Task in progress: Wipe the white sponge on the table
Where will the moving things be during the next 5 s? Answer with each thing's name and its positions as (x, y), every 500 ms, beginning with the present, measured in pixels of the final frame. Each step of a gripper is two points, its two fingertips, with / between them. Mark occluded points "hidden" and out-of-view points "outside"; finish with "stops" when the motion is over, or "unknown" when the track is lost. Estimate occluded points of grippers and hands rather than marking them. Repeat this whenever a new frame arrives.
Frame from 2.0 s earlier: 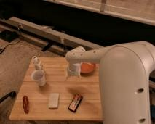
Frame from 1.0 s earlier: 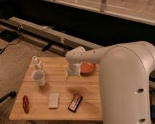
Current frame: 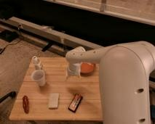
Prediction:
white sponge: (54, 101) (54, 101) (54, 101) (54, 101) (54, 101) (54, 101) (56, 101) (60, 98) (68, 90) (67, 86) (63, 86)
robot's right gripper: (66, 81)/(79, 80) (66, 81)/(79, 80) (60, 87)/(74, 85) (49, 97)/(64, 93) (47, 99)/(61, 94) (49, 99)/(62, 94) (55, 97)/(58, 96) (61, 93)/(62, 93) (69, 87)/(70, 86) (68, 82)/(69, 82) (64, 81)/(65, 81)

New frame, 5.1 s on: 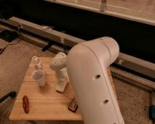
white sponge: (62, 86) (56, 91) (58, 96) (65, 94) (72, 92) (74, 89) (70, 85) (64, 86) (58, 91) (57, 95) hidden
robot's right gripper: (63, 82)/(64, 82) (58, 87)/(59, 87) (59, 91)/(60, 91) (66, 91)/(67, 91) (74, 88)/(75, 89) (76, 84)/(77, 84) (71, 81)/(72, 81) (64, 81)/(65, 81) (58, 86)/(59, 86) (58, 90)/(59, 89) (66, 92)/(67, 91)

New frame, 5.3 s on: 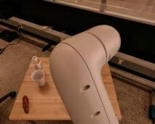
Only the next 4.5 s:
white sponge: hidden hidden (69, 91) (66, 92) (64, 93) (62, 96) (62, 99) (65, 98) (66, 93) (65, 91)
robot's right gripper: (71, 91)/(72, 91) (73, 88)/(74, 88) (70, 86)/(71, 86) (68, 87)/(69, 86) (65, 88)/(66, 88) (59, 93)/(60, 92) (63, 95)/(64, 94) (64, 94)/(65, 93) (67, 87)/(68, 87) (65, 87)/(66, 86)

